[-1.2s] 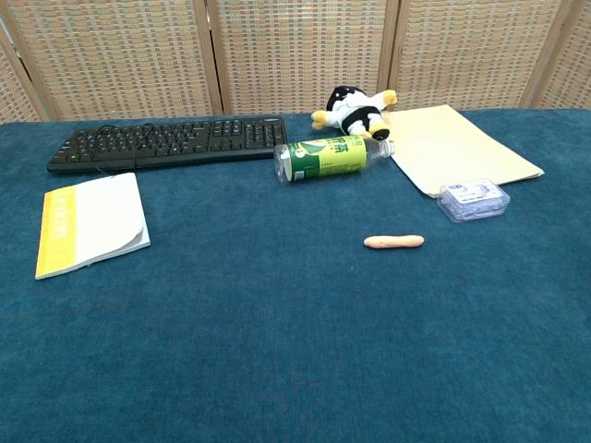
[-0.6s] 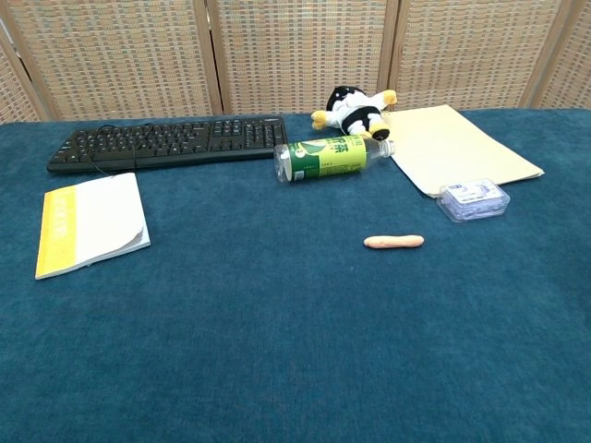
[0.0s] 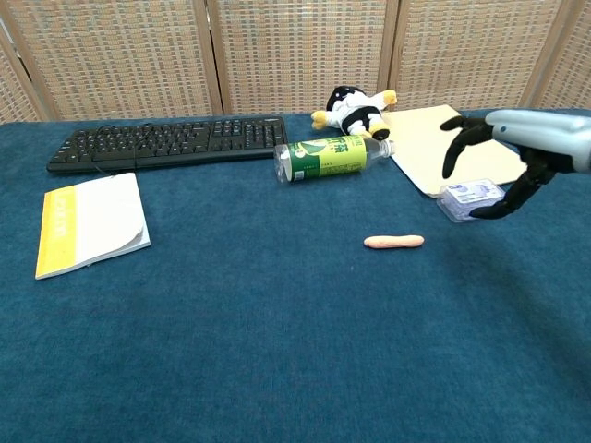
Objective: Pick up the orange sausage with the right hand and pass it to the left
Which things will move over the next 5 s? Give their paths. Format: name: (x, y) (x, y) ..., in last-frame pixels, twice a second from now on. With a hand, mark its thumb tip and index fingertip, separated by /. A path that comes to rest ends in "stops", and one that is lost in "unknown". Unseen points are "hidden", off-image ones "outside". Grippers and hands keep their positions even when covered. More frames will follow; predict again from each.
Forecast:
orange sausage: (394, 242) (394, 242) (394, 242) (394, 242) (394, 241) (387, 233) (343, 196) (260, 158) (237, 175) (240, 180) (242, 180)
left robot hand: outside outside outside outside outside outside outside (57, 14)/(97, 0) (124, 162)/(171, 95) (180, 178)/(209, 135) (217, 190)/(235, 161)
right robot hand: (470, 214)/(445, 177) (427, 225)/(412, 206) (416, 242)/(404, 225) (408, 248)/(398, 233) (403, 247)/(397, 235) (394, 236)/(392, 226) (349, 202)/(349, 191) (264, 165)/(270, 156) (242, 183)/(248, 174) (245, 188)/(251, 178) (248, 188)/(253, 178)

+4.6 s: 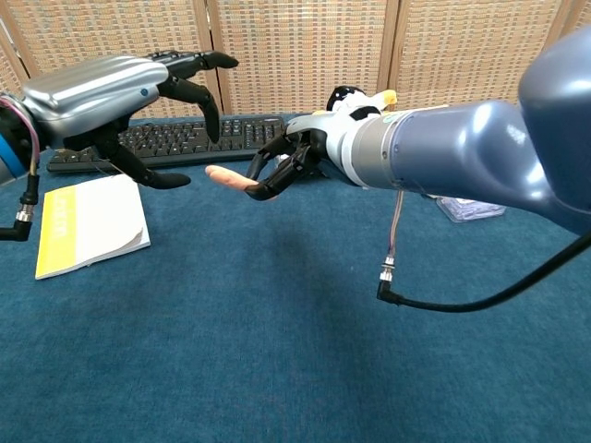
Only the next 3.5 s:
orange sausage: (240, 182) (242, 180) (244, 178) (247, 177) (252, 175) (257, 169) (257, 155) (251, 139)
left robot hand: (190, 180)/(215, 142) (223, 192)/(240, 165) (235, 190)/(249, 169) (244, 187)/(254, 171) (249, 182)/(256, 169) (250, 172)/(255, 161) (237, 148)/(242, 137) (222, 124)/(225, 113)
right robot hand: (246, 189)/(251, 180) (248, 187)/(253, 178) (252, 184)/(258, 175) (256, 183)/(262, 174) (260, 182)/(265, 173) (267, 180)/(272, 172) (288, 182)/(293, 173) (307, 186)/(313, 175)

